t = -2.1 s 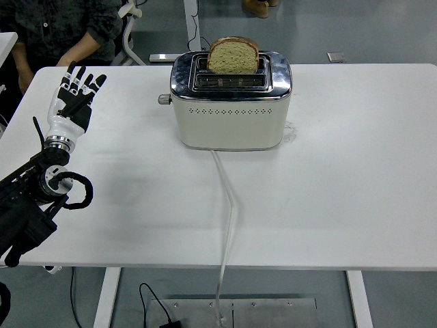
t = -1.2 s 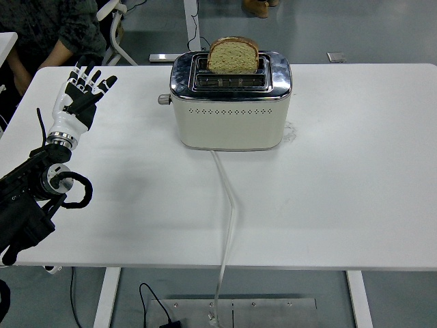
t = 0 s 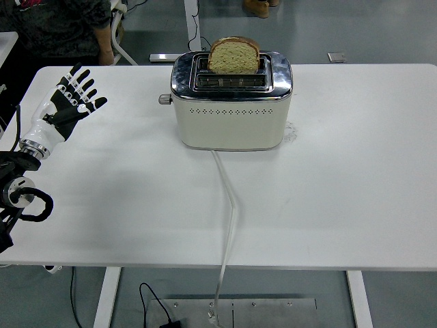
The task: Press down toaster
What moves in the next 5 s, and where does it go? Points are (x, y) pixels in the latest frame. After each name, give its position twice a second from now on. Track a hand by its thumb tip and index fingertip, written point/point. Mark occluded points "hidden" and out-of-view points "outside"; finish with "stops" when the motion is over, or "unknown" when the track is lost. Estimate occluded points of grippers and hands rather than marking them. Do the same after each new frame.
black and white robot hand: (106, 100)/(81, 64) (134, 125)/(118, 78) (140, 140)/(134, 82) (128, 148)/(129, 89) (127, 148)/(135, 88) (122, 146)/(135, 85) (133, 150)/(146, 91) (140, 149)/(154, 90) (143, 151)/(157, 93) (144, 154)/(159, 98) (149, 154)/(164, 98)

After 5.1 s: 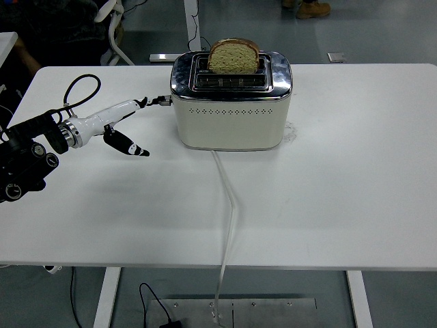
slice of bread: (234, 60) (234, 65) (234, 70) (234, 73) (234, 74) (233, 68) (233, 60) (234, 65) stops
silver toaster lever: (165, 100) (166, 105) (167, 108) (168, 111) (168, 113) (167, 108) (165, 99) stops
black and white robot hand: (150, 154)/(165, 98) (150, 159)/(166, 103) (153, 162)/(169, 107) (154, 165)/(169, 110) (152, 167)/(166, 112) (151, 168)/(162, 113) (150, 156)/(153, 102) (141, 124)/(128, 73) (125, 88)/(100, 50) (116, 83)/(90, 56) (108, 83)/(82, 67)

